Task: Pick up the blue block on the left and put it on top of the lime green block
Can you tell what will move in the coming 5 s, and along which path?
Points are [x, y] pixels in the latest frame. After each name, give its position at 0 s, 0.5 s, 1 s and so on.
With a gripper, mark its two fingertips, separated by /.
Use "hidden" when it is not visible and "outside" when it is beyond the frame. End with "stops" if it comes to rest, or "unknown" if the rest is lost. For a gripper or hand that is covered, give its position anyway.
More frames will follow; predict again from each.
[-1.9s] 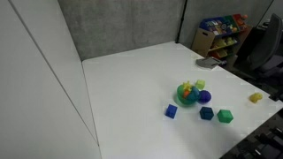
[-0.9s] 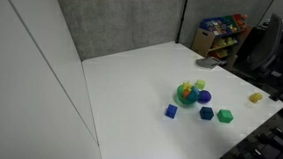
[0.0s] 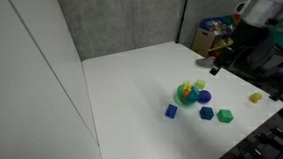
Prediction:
blue block: [171, 111] [171, 111] [171, 111] [171, 111] [171, 111] [171, 111] [171, 111] [171, 111] [171, 111] [170, 106] [174, 94]
gripper: [226, 68]/[214, 74] [210, 79]/[199, 86] [197, 86]/[188, 95] [193, 88]/[185, 98] [189, 93]/[182, 103] [186, 99]/[179, 109] [182, 102]/[176, 112] [179, 104]/[172, 113] [175, 106]/[170, 115] [173, 105]/[169, 110] [174, 89]/[170, 93]

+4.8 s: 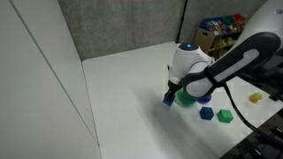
blue block: [168, 99] [182, 87] [195, 75] [202, 74] [208, 76] [209, 77] [206, 76] [202, 78] [201, 79] stops
gripper: [172, 96]/[168, 101] [182, 79]/[177, 83] [199, 71]/[193, 74] [211, 73]/[204, 74] [215, 77]/[209, 77] [215, 76]/[208, 76] [211, 76]/[204, 76] [206, 78]/[200, 78] [206, 74]/[195, 75] [204, 68]/[192, 69] [212, 68]/[200, 70]

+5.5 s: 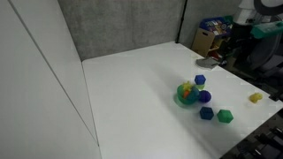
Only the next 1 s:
gripper: [235, 58]/[221, 62] [255, 43]/[242, 48] [264, 36]/[252, 41]

